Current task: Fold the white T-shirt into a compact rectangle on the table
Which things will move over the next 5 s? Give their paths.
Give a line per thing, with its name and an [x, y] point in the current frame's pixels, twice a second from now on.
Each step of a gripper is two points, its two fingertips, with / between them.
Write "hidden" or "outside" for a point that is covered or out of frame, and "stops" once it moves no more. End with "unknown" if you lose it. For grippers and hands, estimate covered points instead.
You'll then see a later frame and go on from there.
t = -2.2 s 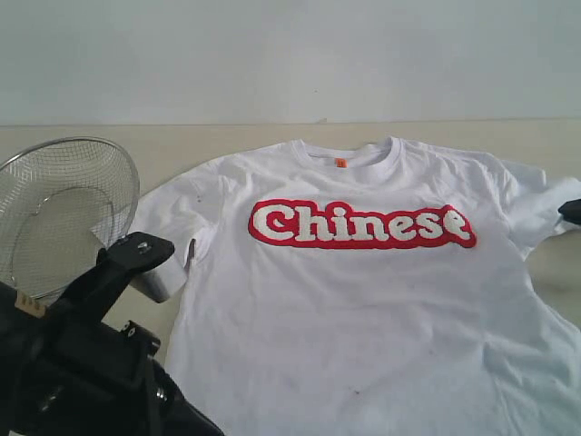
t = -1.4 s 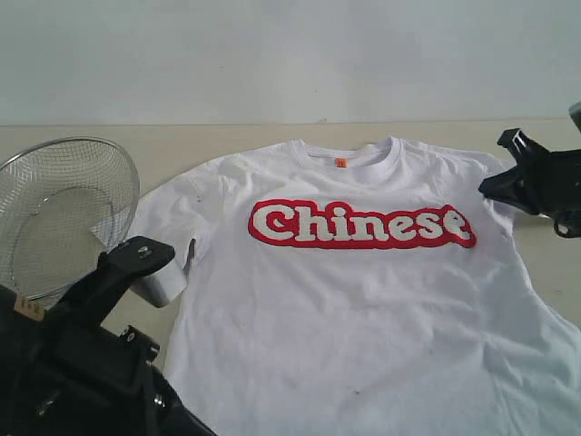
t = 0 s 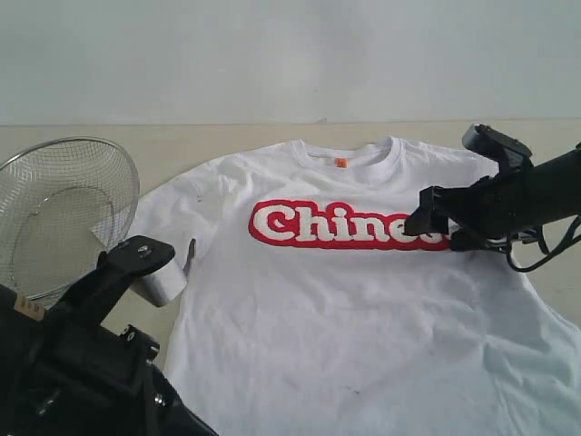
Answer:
robot's right gripper: [407, 230]/[449, 244] [400, 228]/[436, 245] [495, 178]/[528, 209] [490, 195]/[517, 229] [497, 187]/[524, 220] [507, 182]/[533, 216] [502, 183]/[518, 209] [503, 184]/[503, 184] [450, 164]/[459, 181] [412, 152]/[427, 180] [432, 144]/[453, 167]

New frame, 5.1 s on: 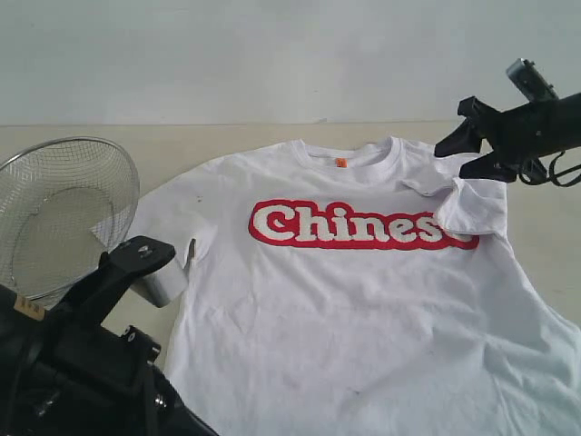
robot's right gripper: [433, 149]/[456, 170] [412, 166]/[442, 158] [406, 185]/[434, 167] [407, 204]/[435, 187] [432, 196]/[433, 195] [417, 183]/[417, 183] [408, 181]/[420, 177] [393, 167]/[428, 155] [393, 183]/[425, 171] [405, 188]/[408, 187] [406, 184]/[406, 184]

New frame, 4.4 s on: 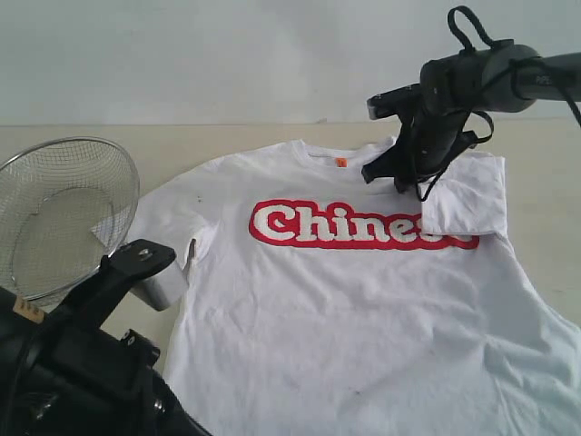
robot's right gripper: [401, 190]/[413, 186] [406, 186]/[407, 186] [403, 166]/[404, 166] [400, 161]/[402, 160] [386, 185]/[416, 180] [402, 181]/[403, 181] [407, 177]/[407, 177] [407, 173]/[407, 173] [405, 171]/[406, 171] [385, 163]/[415, 163] [455, 163]/[455, 163]

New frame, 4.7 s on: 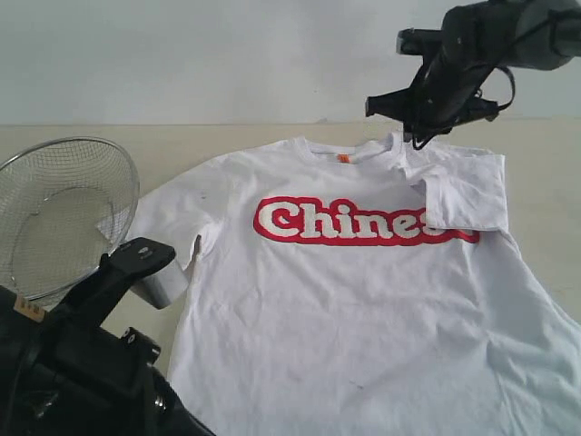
robot's left gripper: outside outside outside outside outside outside outside [244, 419]/[247, 422] [132, 240]/[136, 241] [93, 272]/[98, 272] [145, 288]/[192, 264]
robot's right gripper: [410, 139]/[416, 139] [460, 172]/[460, 172] [466, 230]/[466, 230] [457, 191]/[457, 191] [442, 198]/[442, 198] [421, 218]/[421, 218] [431, 164]/[431, 164] [415, 208]/[415, 209] [330, 227]/[330, 227] [300, 183]/[300, 183] [350, 241]/[350, 241]

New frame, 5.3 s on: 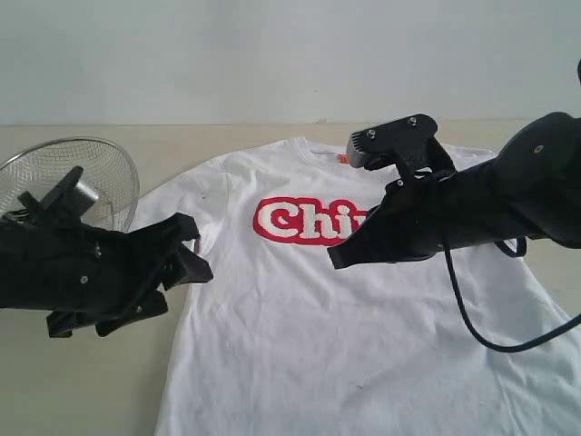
wire mesh basket: [56, 219] [56, 219] [54, 218] [53, 217] [51, 215] [49, 212] [41, 206] stops
robot's left gripper: [169, 302]/[211, 270] [183, 302]/[224, 273] [157, 285]/[195, 257] [165, 281]/[202, 255] [177, 267]/[209, 244] [182, 256]/[185, 254] [188, 209]/[191, 207] [198, 192]/[201, 190] [207, 208]/[210, 207] [244, 228]/[250, 227] [221, 244]/[283, 243]
robot's right gripper: [359, 241]/[359, 241] [357, 245]/[357, 244] [357, 245]/[357, 245] [357, 245]/[357, 245] [357, 245]/[357, 245] [357, 245]/[357, 245] [356, 246]/[356, 246] [356, 247]/[356, 247] [351, 259]/[351, 259] [349, 264]/[349, 264] [353, 254]/[353, 254]

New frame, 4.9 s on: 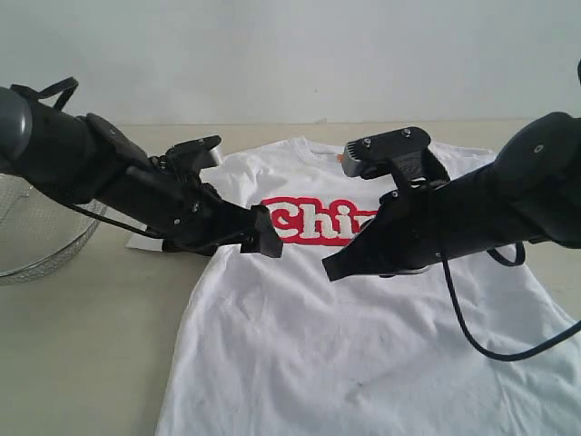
robot's left gripper: [222, 250]/[284, 249] [88, 154]/[169, 151] outside/[56, 170] stops
robot's right gripper: [351, 258]/[351, 258] [278, 166]/[312, 142] [148, 231]/[172, 196] [150, 253]/[172, 219] [157, 261]/[177, 228] [169, 249]/[174, 241] [160, 221]/[160, 221] [147, 173]/[147, 172] [164, 157]/[164, 157] [203, 158]/[204, 158] [274, 197]/[275, 197]

